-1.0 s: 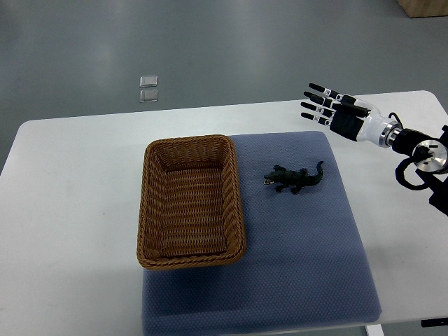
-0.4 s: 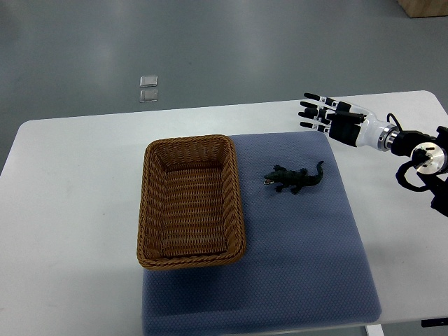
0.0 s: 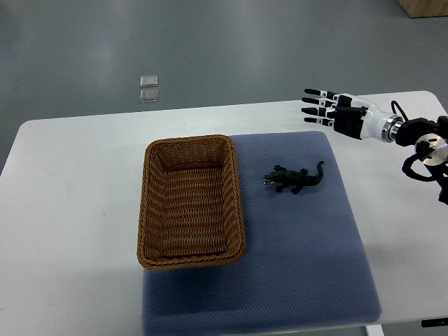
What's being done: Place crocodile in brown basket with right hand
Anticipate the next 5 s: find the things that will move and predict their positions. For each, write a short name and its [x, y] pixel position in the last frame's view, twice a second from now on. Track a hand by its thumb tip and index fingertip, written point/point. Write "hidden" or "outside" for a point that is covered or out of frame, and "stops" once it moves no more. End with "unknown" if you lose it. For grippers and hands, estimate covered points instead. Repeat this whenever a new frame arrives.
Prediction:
dark green toy crocodile: [294, 178] [294, 178] [294, 178] [294, 178] [294, 178] [294, 178] [294, 178] [296, 178] [296, 177] [294, 173] [293, 166]
white and black robot hand: [307, 111]/[305, 90] [296, 118]/[288, 82] [288, 146]/[262, 105] [300, 171]/[256, 142] [302, 185]/[257, 159] [301, 193]/[259, 167] [301, 196]/[265, 173] [300, 195]/[268, 175] [298, 193]/[268, 175] [297, 189]/[266, 170] [296, 183]/[266, 164]

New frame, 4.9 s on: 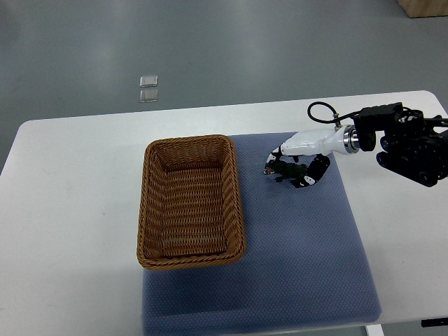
dark green toy crocodile: [293, 169] [291, 158] [285, 143] [246, 138] [215, 154] [204, 180] [192, 206] [188, 216] stops
white and black robot hand: [296, 186]/[266, 166] [295, 174]/[265, 155] [290, 158]/[260, 139] [252, 151]/[218, 135] [224, 164]/[184, 153] [216, 185]/[168, 179] [207, 206]/[152, 205] [215, 190]/[169, 180] [233, 149]/[206, 123] [251, 109]/[244, 66] [283, 90]/[285, 69]

